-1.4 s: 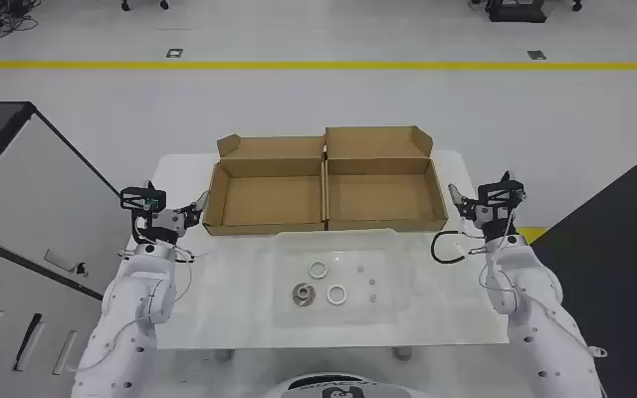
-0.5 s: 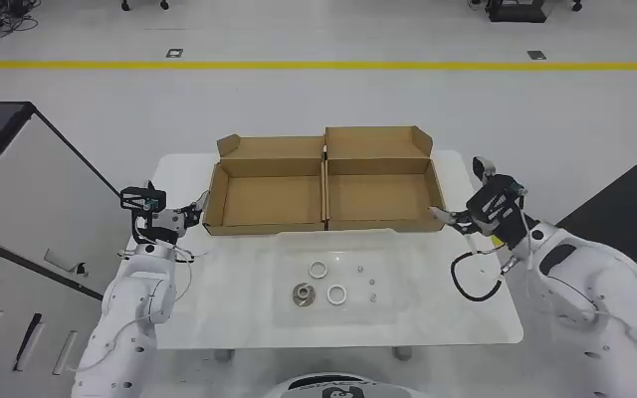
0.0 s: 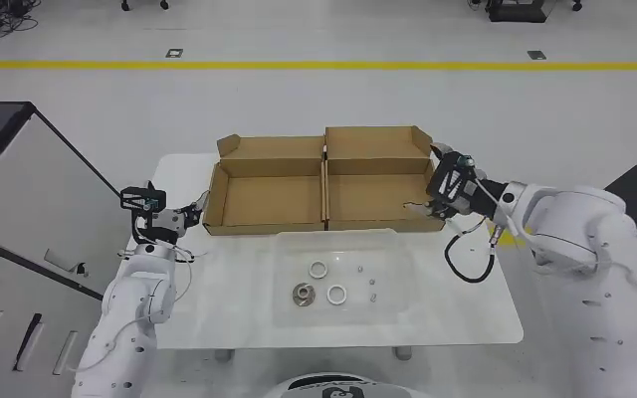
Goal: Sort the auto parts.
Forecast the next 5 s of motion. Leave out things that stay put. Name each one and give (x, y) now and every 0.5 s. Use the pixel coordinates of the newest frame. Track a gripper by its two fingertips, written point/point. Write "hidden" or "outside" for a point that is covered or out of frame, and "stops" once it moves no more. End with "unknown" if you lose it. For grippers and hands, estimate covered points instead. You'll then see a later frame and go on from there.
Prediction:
robot's right gripper: (401, 210)/(434, 146) (373, 238)/(391, 170) (370, 271)/(375, 205) (377, 294)/(371, 230) (382, 307)/(371, 245) (382, 311)/(370, 250) (380, 310)/(368, 251) (380, 309)/(368, 250) (380, 312)/(367, 253) (379, 315)/(367, 257) (371, 299)/(366, 274)

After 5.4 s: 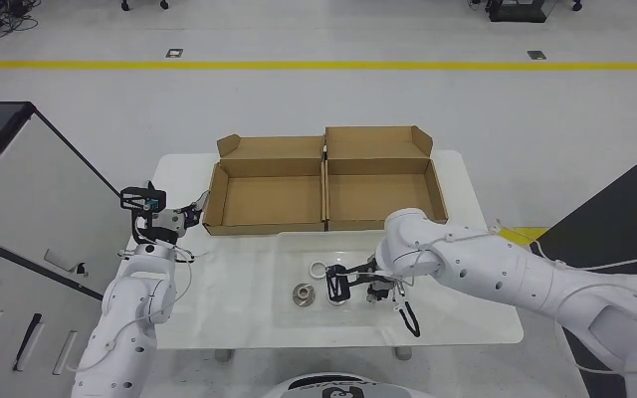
silver hex bolt: (373, 298) (373, 298) (373, 298) (373, 298) hidden hidden (376, 270) (379, 238) (366, 209) (351, 181) (349, 174)
robot's right gripper: (371, 301)/(366, 276) (376, 305)/(371, 279) (376, 307)/(372, 282) (376, 304)/(373, 283) (374, 293)/(374, 292) (372, 279)/(372, 279) (380, 265)/(380, 264) (378, 232)/(378, 232) (362, 207)/(362, 207) (345, 173)/(344, 173) (349, 170)/(348, 170)

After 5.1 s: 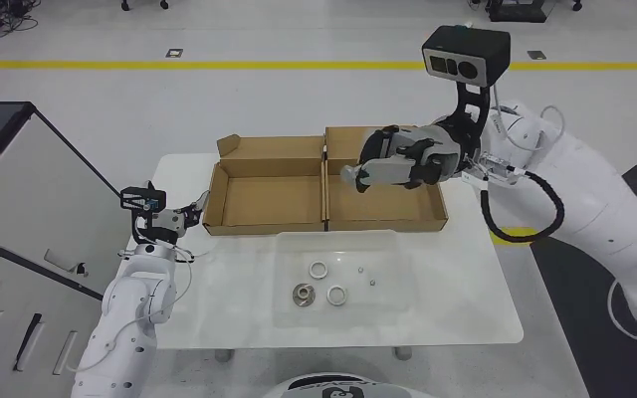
silver hex bolt: (349, 174) (394, 160) (614, 147) (594, 148) (574, 149) (571, 147) (505, 171) (482, 185) (523, 184) (493, 169) (457, 145)
robot's right gripper: (349, 170)/(348, 170) (387, 156)/(386, 156) (566, 149)/(563, 148) (453, 151)/(451, 151) (479, 160)/(477, 159) (541, 150)/(539, 150) (441, 161)/(440, 161) (476, 187)/(474, 186) (499, 183)/(497, 182) (499, 183)/(497, 182) (441, 146)/(440, 145)

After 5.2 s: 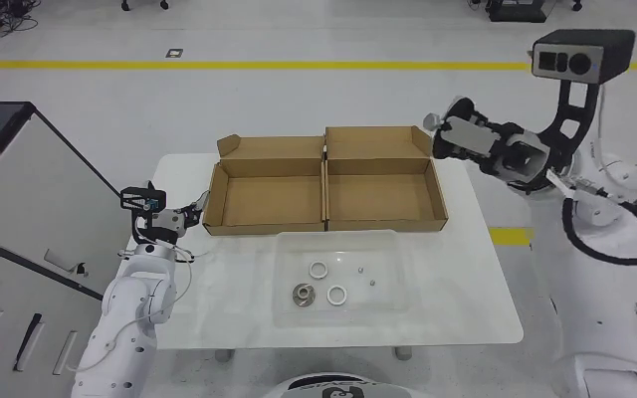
silver hex bolt: (434, 122) (378, 115) (356, 125) (374, 149) (394, 175) (401, 186) hidden hidden hidden hidden (410, 199)
robot's right gripper: (429, 127)/(428, 127) (370, 112)/(370, 112) (356, 125)/(356, 125) (377, 148)/(377, 148) (398, 177)/(399, 177) (403, 186)/(403, 185) (413, 193)/(414, 193) (414, 199)/(414, 198) (407, 201)/(418, 197) (389, 196)/(428, 176) (382, 210)/(418, 176)

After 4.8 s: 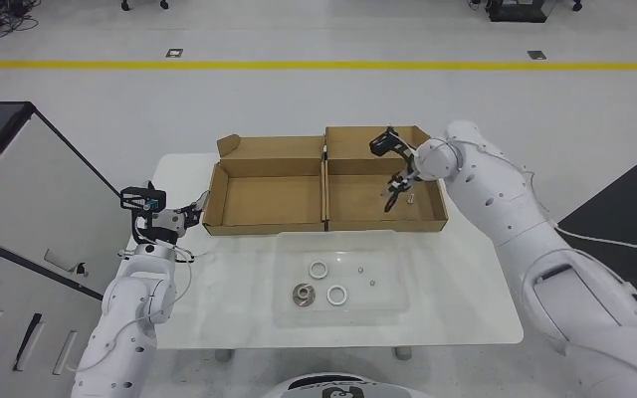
silver flanged bolt: (360, 269) (360, 269) (360, 269) hidden hidden hidden (360, 269) (360, 269) (360, 268) (360, 268) (364, 253)
robot's right gripper: (380, 198)/(418, 170) (381, 236)/(413, 192) (365, 265)/(387, 214) (357, 283)/(374, 231) (357, 283)/(370, 243) (362, 277)/(371, 252) (361, 278)/(370, 254) (359, 280)/(367, 257) (359, 278)/(366, 259) (362, 274)/(365, 266) (359, 258)/(360, 258)

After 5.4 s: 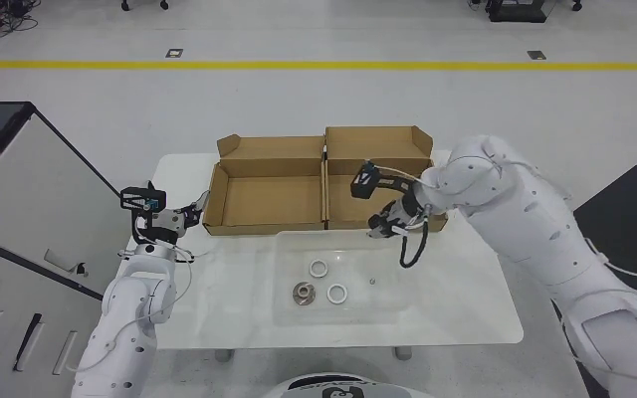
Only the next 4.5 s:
silver flanged bolt: (369, 234) (363, 232) (369, 227) (422, 210) (443, 201) (490, 161) (501, 118) (449, 128) (476, 134) (488, 135)
robot's right gripper: (373, 234)/(374, 234) (361, 230)/(361, 230) (362, 226)/(362, 225) (421, 215)/(420, 215) (438, 206)/(437, 206) (452, 183)/(451, 184) (503, 122)/(501, 122) (422, 144)/(421, 145) (455, 154)/(453, 154) (492, 141)/(490, 141)

